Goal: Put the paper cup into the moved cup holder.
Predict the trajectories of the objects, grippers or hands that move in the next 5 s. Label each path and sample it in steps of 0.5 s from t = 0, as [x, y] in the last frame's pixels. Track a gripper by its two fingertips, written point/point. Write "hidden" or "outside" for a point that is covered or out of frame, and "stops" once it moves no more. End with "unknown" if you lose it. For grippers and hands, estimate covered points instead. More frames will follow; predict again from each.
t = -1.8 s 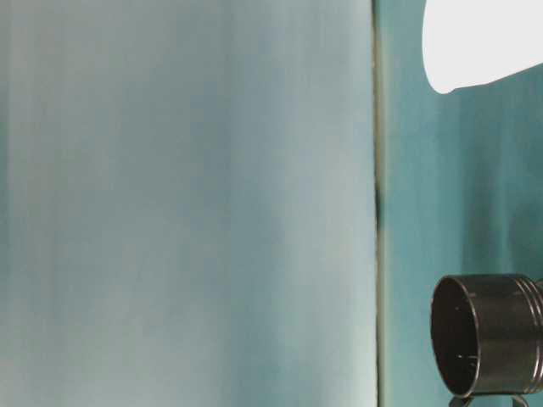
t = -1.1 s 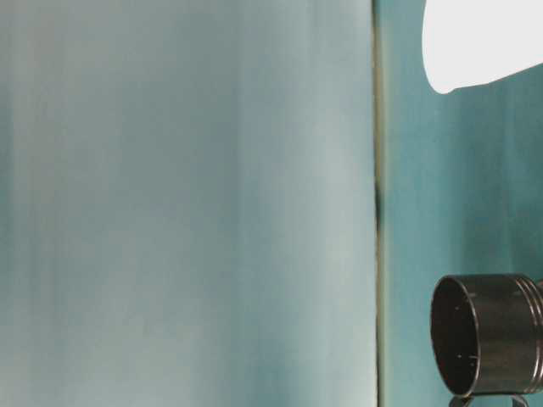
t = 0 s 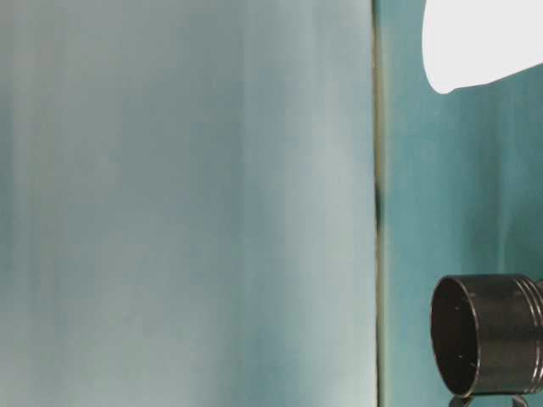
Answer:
black cup holder with handle: [490, 337] [490, 337] [490, 337] [490, 337] [485, 330] [479, 321] [483, 258] [486, 195] [491, 180] stops
left gripper: outside outside outside [512, 403]/[475, 395] [504, 395]/[477, 389] [492, 386]/[478, 380] [498, 324]/[486, 319] [504, 261]/[493, 257] [512, 245]/[498, 241] [524, 245]/[493, 242] [529, 244]/[482, 242]

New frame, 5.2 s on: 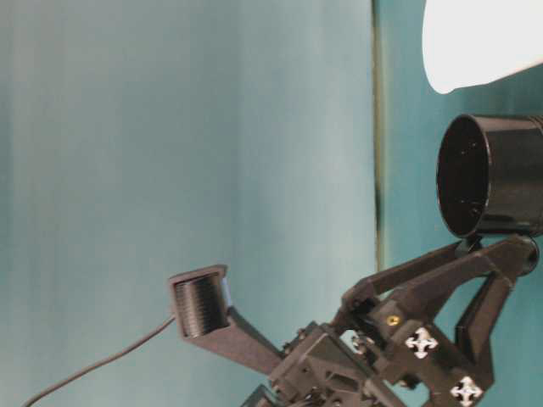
white paper cup: [481, 39] [481, 39] [481, 39] [481, 39] [481, 39] [481, 39] [481, 39] [481, 39] [479, 37] [388, 31] [321, 121]
left gripper: [528, 242]/[477, 242] [479, 301]/[440, 294] [430, 359]/[402, 345] [390, 405]/[373, 386] [388, 402]/[374, 388] [385, 399]/[376, 389] stops
right gripper: outside outside outside outside outside [411, 16]/[404, 8] [437, 22]/[431, 15] [481, 32]/[475, 27] [501, 27]/[495, 24] [392, 18]/[387, 15] [318, 116]/[314, 112]

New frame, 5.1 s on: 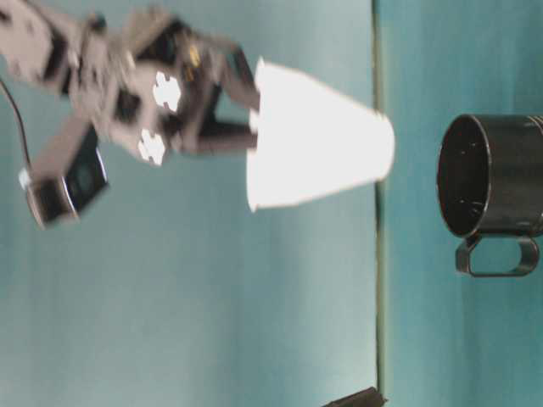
white paper cup: [311, 139] [399, 181] [413, 181] [426, 180] [436, 178] [448, 175] stops
right gripper: [308, 136]/[304, 131] [396, 182]/[392, 178] [413, 181]/[408, 177] [429, 179]/[424, 175] [439, 180]/[432, 169] [449, 182]/[438, 161] [418, 175]/[410, 150] [377, 165]/[373, 139] [305, 149]/[311, 132] [277, 120]/[287, 108] [277, 120]/[287, 108]

